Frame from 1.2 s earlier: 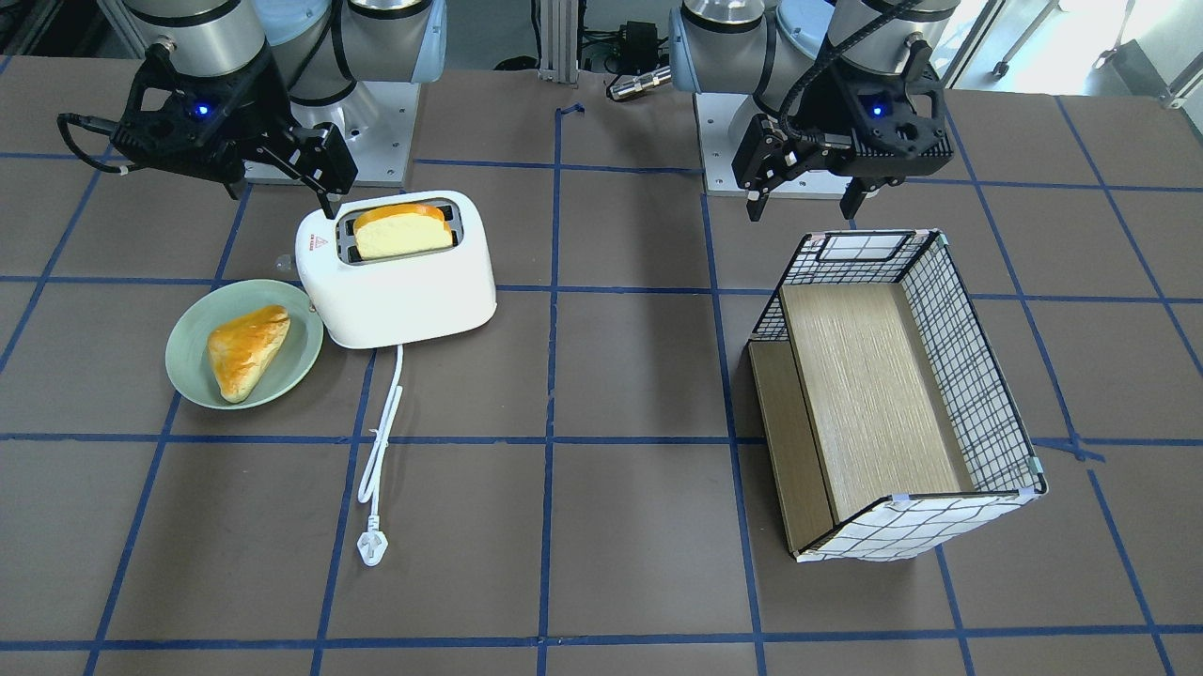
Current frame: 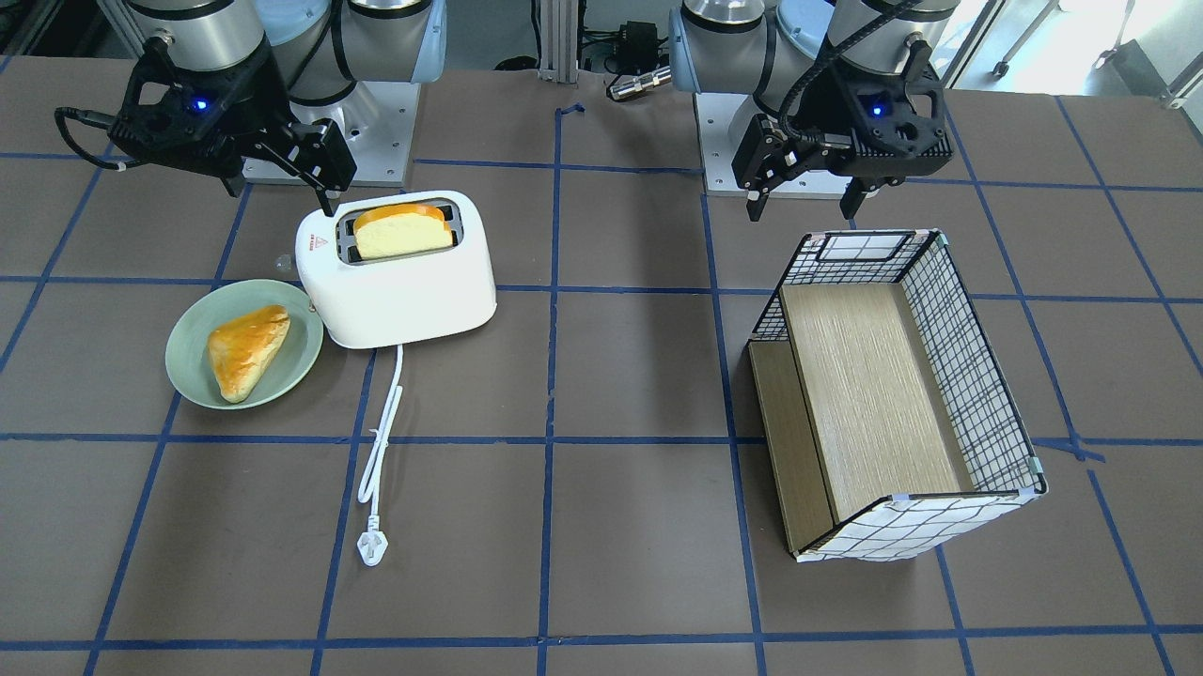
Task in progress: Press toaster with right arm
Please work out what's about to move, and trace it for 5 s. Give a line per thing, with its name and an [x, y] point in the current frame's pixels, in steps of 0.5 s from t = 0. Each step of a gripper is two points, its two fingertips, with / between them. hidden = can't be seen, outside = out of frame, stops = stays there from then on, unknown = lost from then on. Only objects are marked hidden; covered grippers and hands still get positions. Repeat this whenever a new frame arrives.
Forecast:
robot's right gripper: [332, 211]/[246, 193] [331, 213]/[244, 194] [328, 214]/[241, 195] [305, 218]/[225, 201] [233, 219]/[198, 213] [181, 214]/[181, 214] [222, 226]/[221, 226] [246, 237]/[246, 237] [269, 243]/[269, 243] [281, 254]/[281, 254] [284, 262]/[284, 262]

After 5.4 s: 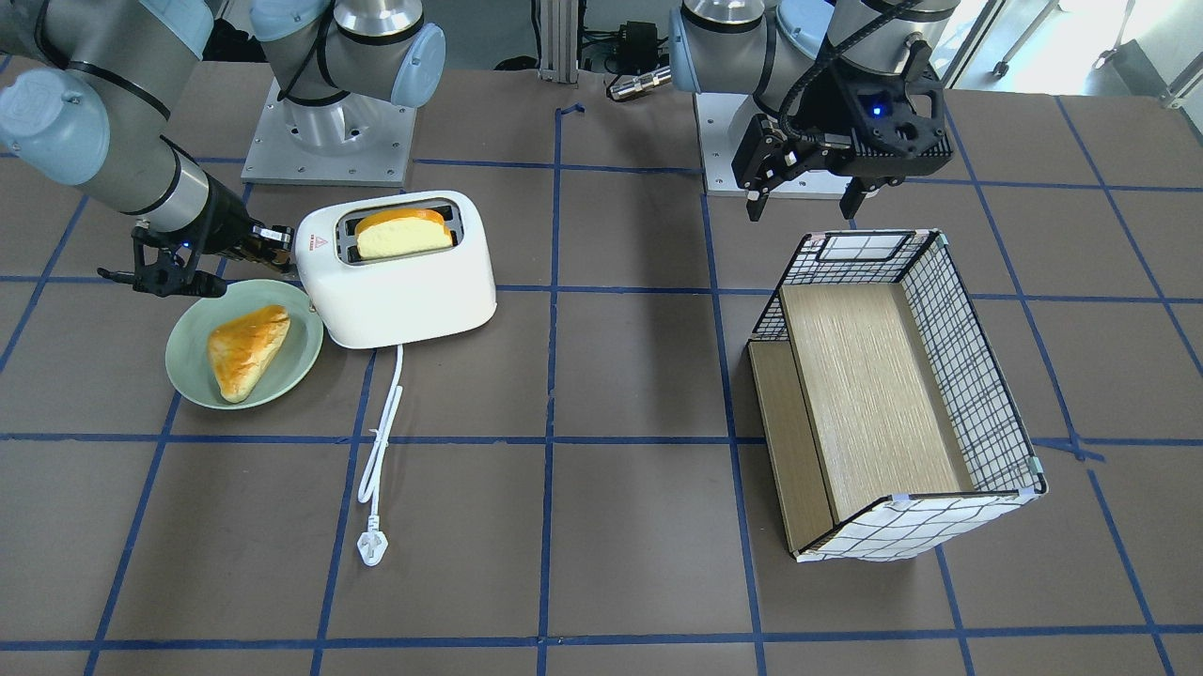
robot's right gripper: [285, 266]/[285, 266] [287, 270]/[287, 270] [290, 273]/[289, 273] [291, 275]/[290, 275] [292, 277]/[291, 277] [273, 280]/[272, 280] [243, 266]/[191, 261] [209, 230]/[125, 218] [226, 224]/[141, 207] [316, 220]/[230, 204] [336, 213]/[246, 200]

